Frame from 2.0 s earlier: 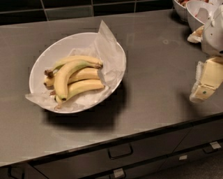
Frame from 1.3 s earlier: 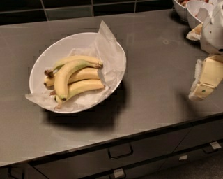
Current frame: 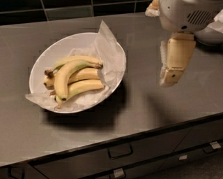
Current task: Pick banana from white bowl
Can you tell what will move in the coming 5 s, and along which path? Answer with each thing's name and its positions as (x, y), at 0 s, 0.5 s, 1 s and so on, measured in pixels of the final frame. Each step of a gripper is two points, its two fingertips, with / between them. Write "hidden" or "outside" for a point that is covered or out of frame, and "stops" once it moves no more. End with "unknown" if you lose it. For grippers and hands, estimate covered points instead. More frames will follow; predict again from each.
robot gripper: (166, 85)/(148, 14) (155, 80)/(134, 11) (132, 76)/(105, 15) (117, 76)/(87, 21) (111, 77)/(81, 24) (99, 74)/(67, 27) (86, 72)/(54, 31) (86, 76)/(53, 37) (85, 79)/(52, 42) (83, 80)/(50, 44) (80, 79)/(48, 44)

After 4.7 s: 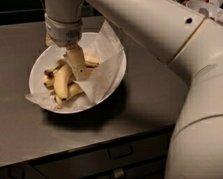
robot gripper: (82, 80)/(49, 44) (80, 79)/(47, 43) (77, 77)/(43, 41) (73, 75)/(39, 39) (70, 72)/(35, 37) (66, 65)/(29, 27) (63, 60)/(25, 20) (65, 60)/(26, 20) (74, 70)/(40, 33) (76, 77)/(49, 45) (75, 79)/(52, 51)

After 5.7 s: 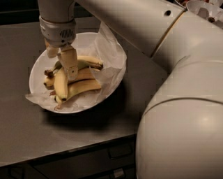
robot gripper: (72, 79)/(52, 56) (74, 78)/(54, 56) (76, 79)/(56, 56) (76, 79)/(58, 58) (75, 79)/(59, 61) (75, 80)/(60, 63) (75, 80)/(61, 64) (74, 79)/(62, 65) stops

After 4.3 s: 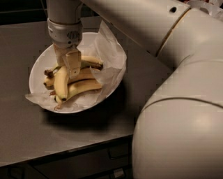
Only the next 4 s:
yellow banana: (69, 73) (69, 73) (69, 73) (69, 73) (69, 73) (67, 74) (66, 74) (71, 71) (85, 66)
robot gripper: (73, 78)/(62, 66) (73, 78)/(63, 66) (73, 77)/(63, 67) (73, 76)/(63, 67) (72, 76)/(63, 67) (71, 76)/(62, 67) (70, 76)/(61, 66) (75, 73)/(66, 63) (87, 69)/(77, 58)

